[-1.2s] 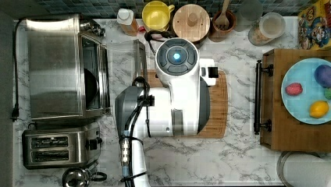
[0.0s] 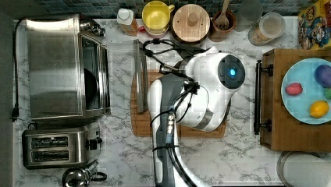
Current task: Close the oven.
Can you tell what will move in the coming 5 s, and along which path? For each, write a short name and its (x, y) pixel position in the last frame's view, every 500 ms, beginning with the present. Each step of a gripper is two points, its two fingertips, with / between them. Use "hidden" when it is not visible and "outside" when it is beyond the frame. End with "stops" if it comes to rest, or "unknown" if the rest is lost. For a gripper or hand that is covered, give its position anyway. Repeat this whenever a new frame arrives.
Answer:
glass toaster oven door: (126, 77) (126, 77) (126, 77) (126, 77) (126, 77) (126, 77) (126, 77) (126, 77) (126, 77) (124, 76) (118, 76)
gripper: (176, 70)/(171, 69) (176, 75)/(172, 75) (166, 75)/(163, 75) (163, 79)/(160, 79) (165, 80)/(162, 80) (154, 80)/(151, 80) (150, 80)/(147, 80) (150, 81)/(147, 81) (150, 81)/(147, 81) (147, 81)/(143, 81) (138, 80)/(134, 80)

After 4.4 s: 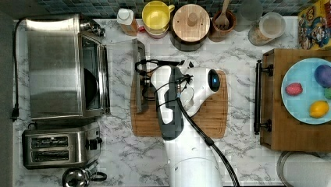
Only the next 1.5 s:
glass toaster oven door: (125, 76) (120, 76) (114, 75) (105, 74)
gripper: (148, 81)/(145, 81) (140, 80)/(136, 81) (124, 79)/(120, 80) (109, 81)/(105, 82)

